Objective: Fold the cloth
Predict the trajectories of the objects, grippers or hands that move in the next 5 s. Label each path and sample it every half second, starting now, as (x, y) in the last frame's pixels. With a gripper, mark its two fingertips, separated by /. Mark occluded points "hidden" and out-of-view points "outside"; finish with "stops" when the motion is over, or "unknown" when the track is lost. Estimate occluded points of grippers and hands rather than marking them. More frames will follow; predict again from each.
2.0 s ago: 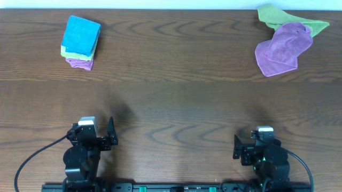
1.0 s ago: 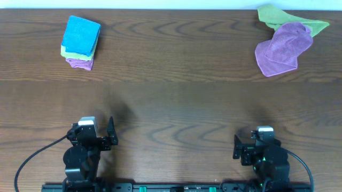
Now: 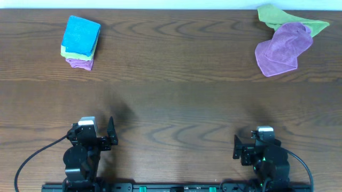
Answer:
purple cloth: (283, 50) (283, 50) (283, 50) (283, 50) (283, 50) (282, 49) (272, 47) (229, 52) (186, 67) (156, 107) (156, 107)
robot's right gripper: (236, 137)/(263, 135) (236, 137)/(263, 135) (245, 109)/(272, 112) (264, 83)/(285, 97) (261, 56)/(281, 68) (262, 56)/(281, 65) (271, 58)/(271, 58) (258, 35)/(258, 35) (168, 47)/(168, 47) (197, 60)/(222, 59) (181, 88)/(203, 81)

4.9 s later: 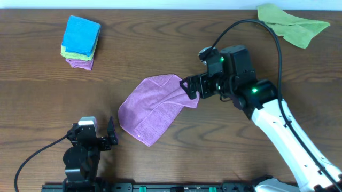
purple cloth: (156, 107) (156, 107) (156, 107) (156, 107) (156, 107) (156, 107) (156, 107) (157, 108) (169, 114) (176, 117) (176, 117)
robot's left gripper: (85, 118)/(112, 118) (85, 118)/(112, 118) (85, 118)/(112, 118) (85, 118)/(112, 118) (85, 118)/(112, 118) (85, 118)/(112, 118) (85, 118)/(112, 118) (85, 118)/(112, 118) (85, 118)/(112, 118) (85, 118)/(112, 118) (102, 119)/(125, 121)
robot's right gripper: (180, 84)/(202, 77) (181, 89)/(203, 81) (181, 89)/(203, 81) (181, 89)/(203, 81) (185, 86)/(209, 79) (188, 103)/(202, 100) (190, 99)/(190, 99) (195, 110)/(195, 110) (223, 125)/(223, 125) (228, 126)/(228, 126) (208, 92)/(208, 92)

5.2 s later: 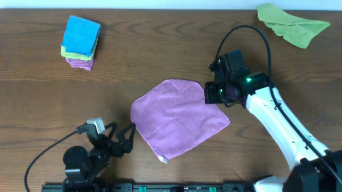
purple cloth: (176, 117) (176, 117) (176, 117) (176, 117) (176, 116) (176, 114) (176, 112) stops
robot's left gripper: (117, 123)/(134, 126) (133, 131)/(143, 135) (130, 133)/(144, 128) (132, 125)/(146, 119) (136, 115)/(148, 110) (131, 90)/(145, 87) (146, 100)/(154, 100) (142, 91)/(142, 91) (139, 92)/(139, 92) (139, 97)/(139, 97) (140, 89)/(140, 89)
robot's right gripper: (207, 96)/(207, 96) (208, 95)/(208, 95) (205, 97)/(205, 97) (205, 97)/(205, 97) (205, 96)/(205, 96) (205, 96)/(205, 96) (208, 90)/(208, 90) (216, 86)/(216, 86) (216, 83)/(216, 83) stops

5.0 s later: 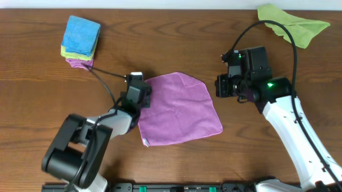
purple cloth: (177, 110) (176, 105) (175, 102) (175, 102) (175, 102) (175, 102) (175, 102) (177, 100) (180, 97) (183, 94) (182, 94)
robot's left gripper: (140, 89)/(140, 89) (147, 70)/(147, 70) (136, 79)/(136, 79) (141, 108)/(142, 108) (146, 110)/(147, 110) (146, 111)/(147, 111) (146, 111)/(147, 111) (146, 111)/(147, 111) (146, 111)/(146, 111) (147, 108)/(148, 108) (132, 105)/(136, 104)
robot's right gripper: (216, 83)/(216, 83) (217, 83)/(218, 82) (205, 72)/(216, 70) (195, 76)/(206, 74) (186, 78)/(200, 75) (187, 78)/(202, 74) (192, 75)/(207, 71) (207, 70)/(221, 68) (216, 55)/(233, 55) (219, 69)/(234, 69) (214, 72)/(214, 72)

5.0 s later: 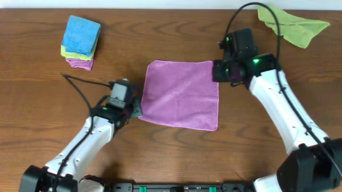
robot's left gripper: (132, 105)/(136, 104) (122, 107)/(130, 103) (133, 113)/(141, 108) (134, 111)/(143, 107) (143, 112)/(150, 109) (148, 119)/(154, 116) (153, 113)/(156, 112) (154, 122)/(156, 119) (152, 132)/(156, 129) (152, 122)/(157, 118) (157, 124)/(161, 121)
robot's right gripper: (214, 72)/(214, 72) (164, 103)/(164, 103) (160, 105)/(160, 105) (161, 111)/(161, 111) (160, 109)/(160, 109) (157, 107)/(157, 107) (161, 105)/(161, 105) (176, 99)/(187, 96) (202, 103)/(213, 102) (204, 103)/(217, 102) (205, 103)/(217, 102)

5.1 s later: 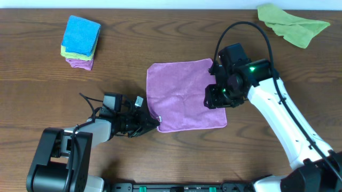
purple cloth: (185, 96) (185, 96) (185, 96) (185, 96) (185, 96) (185, 96) (185, 94) (185, 90) (183, 85) (182, 80) (182, 75)
robot's left gripper: (158, 124)/(159, 123) (158, 128)/(158, 128) (157, 122)/(157, 122) (153, 123)/(154, 123) (153, 123)/(154, 123) (153, 122)/(154, 122) (153, 123)/(154, 123) (153, 106)/(153, 106) (148, 90)/(149, 90) (142, 63)/(142, 63) (143, 65)/(144, 65)
robot's right gripper: (205, 104)/(217, 103) (215, 100)/(223, 100) (216, 103)/(225, 104) (221, 127)/(228, 130) (222, 125)/(229, 128) (219, 124)/(224, 126) (222, 125)/(222, 125) (230, 116)/(230, 116) (221, 92)/(221, 92) (218, 63)/(218, 63) (219, 68)/(219, 68)

